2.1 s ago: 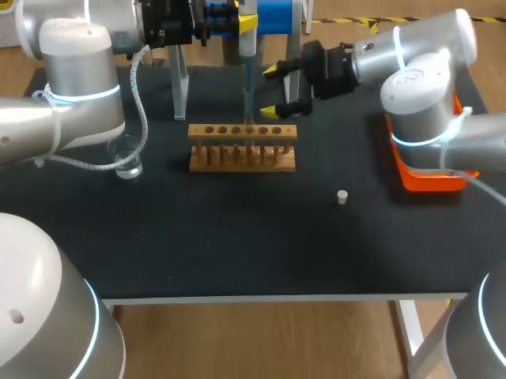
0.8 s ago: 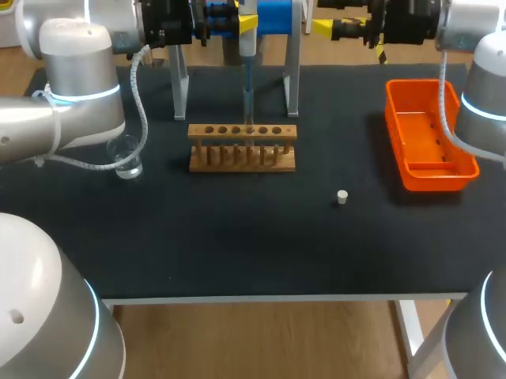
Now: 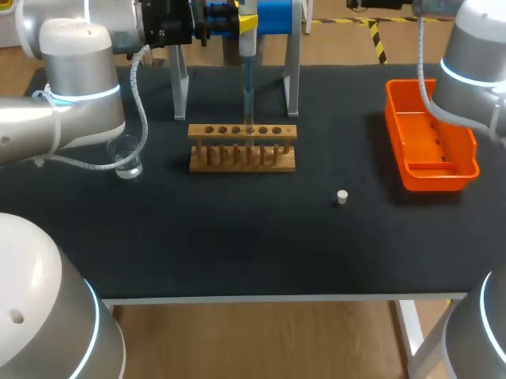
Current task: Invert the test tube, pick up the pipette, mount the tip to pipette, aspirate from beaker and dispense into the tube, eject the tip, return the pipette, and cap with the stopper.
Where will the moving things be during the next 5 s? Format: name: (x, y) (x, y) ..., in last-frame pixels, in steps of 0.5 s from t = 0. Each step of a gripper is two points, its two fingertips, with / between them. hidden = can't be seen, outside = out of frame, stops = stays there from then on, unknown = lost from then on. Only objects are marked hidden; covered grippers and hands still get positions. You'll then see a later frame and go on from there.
robot's right gripper: outside outside outside outside outside outside outside outside outside (297, 31)/(301, 0) (290, 81)/(291, 49)

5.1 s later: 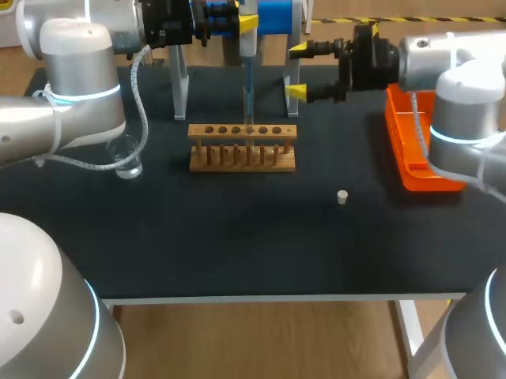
white and blue pipette: (248, 36) (248, 36) (248, 36) (248, 36) (248, 36) (248, 36) (248, 36) (248, 36) (249, 32) (251, 26) (252, 20)
robot's left gripper: (256, 10)/(258, 17) (256, 10)/(258, 17) (256, 10)/(258, 17) (256, 10)/(258, 17) (256, 10)/(258, 17) (256, 10)/(258, 17) (256, 10)/(258, 17) (256, 10)/(258, 17) (257, 7)/(259, 14) (259, 0)/(261, 7) outside/(264, 1)
robot's right gripper: (285, 88)/(286, 56) (265, 104)/(264, 75) (250, 109)/(248, 80) (238, 115)/(236, 87) (231, 122)/(231, 95) (229, 126)/(231, 99) stops

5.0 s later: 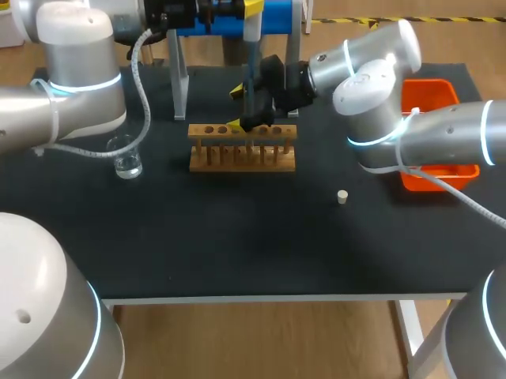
white and blue pipette: (252, 20) (253, 15) (254, 11) (255, 6) (252, 14) (241, 40) (230, 66) (234, 80) (239, 95) (243, 110) (243, 111)
robot's left gripper: outside/(264, 1) outside outside outside outside outside/(245, 8) (237, 36)/(242, 45) (241, 70)/(245, 79) (247, 86)/(250, 96) (251, 88)/(254, 97) (252, 91)/(255, 100)

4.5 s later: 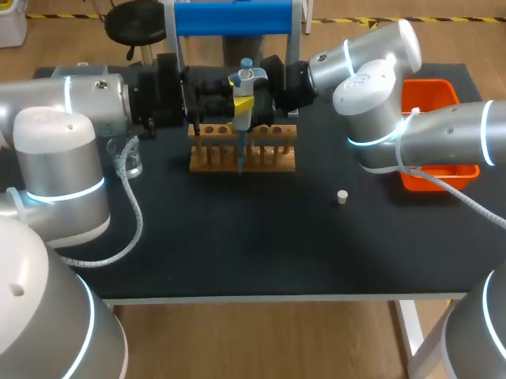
robot's right gripper: (226, 126)/(229, 99) (226, 126)/(229, 99) (228, 126)/(230, 98) (247, 126)/(247, 97) (275, 117)/(274, 87) (298, 117)/(297, 85) (295, 128)/(292, 94) (276, 128)/(271, 95) (257, 129)/(250, 97) (243, 129)/(237, 97) (233, 127)/(228, 95)

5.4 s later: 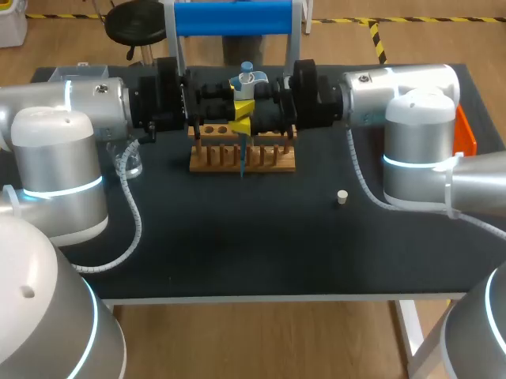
white and blue pipette: (244, 113) (244, 113) (245, 113) (245, 113) (252, 111) (280, 102) (316, 90) (336, 83) (347, 78) (397, 71) (434, 65)
robot's left gripper: (252, 91)/(254, 101) (252, 91)/(254, 100) (253, 91)/(255, 101) (252, 92)/(255, 101) (251, 85)/(256, 106) (249, 78)/(258, 114) stops
robot's right gripper: (225, 123)/(223, 100) (226, 119)/(225, 106) (229, 117)/(228, 108) (229, 119)/(227, 110) (231, 118)/(229, 109) (263, 105)/(261, 96) (309, 94)/(305, 85) (318, 91)/(314, 82) (334, 83)/(329, 74) (384, 76)/(379, 67) (425, 69)/(419, 60)

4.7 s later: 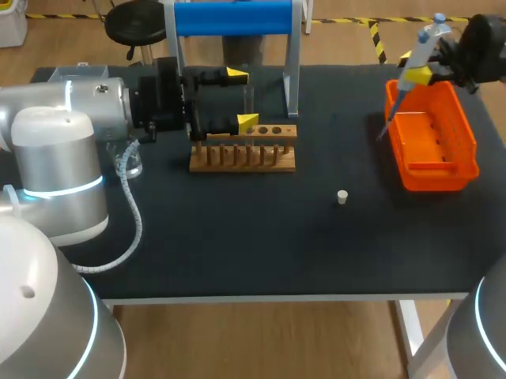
white and blue pipette: (413, 69) (448, 62) (476, 63) (484, 68) (489, 70) stops
robot's left gripper: (249, 78)/(258, 114) (249, 78)/(258, 114) (249, 78)/(258, 114) (249, 78)/(258, 114) (249, 78)/(258, 114) (249, 78)/(258, 114) (249, 78)/(258, 114) (264, 66)/(276, 102) (315, 37)/(332, 71) (368, 20)/(388, 53) (392, 18)/(412, 50)
robot's right gripper: (401, 74)/(396, 65) (438, 67)/(433, 58) (470, 66)/(465, 57) (482, 69)/(476, 61) stops

